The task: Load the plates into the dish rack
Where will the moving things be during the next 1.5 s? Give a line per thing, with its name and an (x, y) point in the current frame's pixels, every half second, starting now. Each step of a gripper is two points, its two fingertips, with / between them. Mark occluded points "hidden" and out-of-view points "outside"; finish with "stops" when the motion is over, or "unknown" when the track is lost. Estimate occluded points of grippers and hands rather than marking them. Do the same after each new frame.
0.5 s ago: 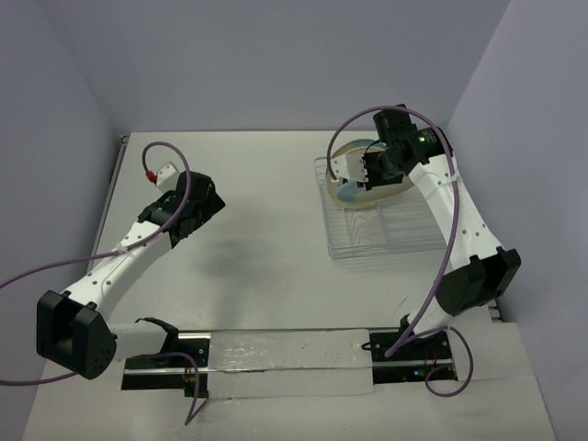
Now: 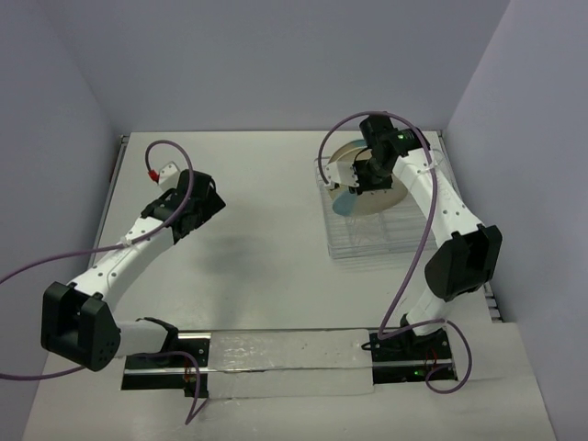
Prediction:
robot's left gripper: (190, 222)/(215, 203) (192, 222)/(217, 203) (198, 209)/(223, 192) (186, 177)/(209, 158)
robot's right gripper: (373, 189)/(372, 184) (369, 190)/(367, 175) (366, 173)/(367, 140) (390, 141)/(427, 132)

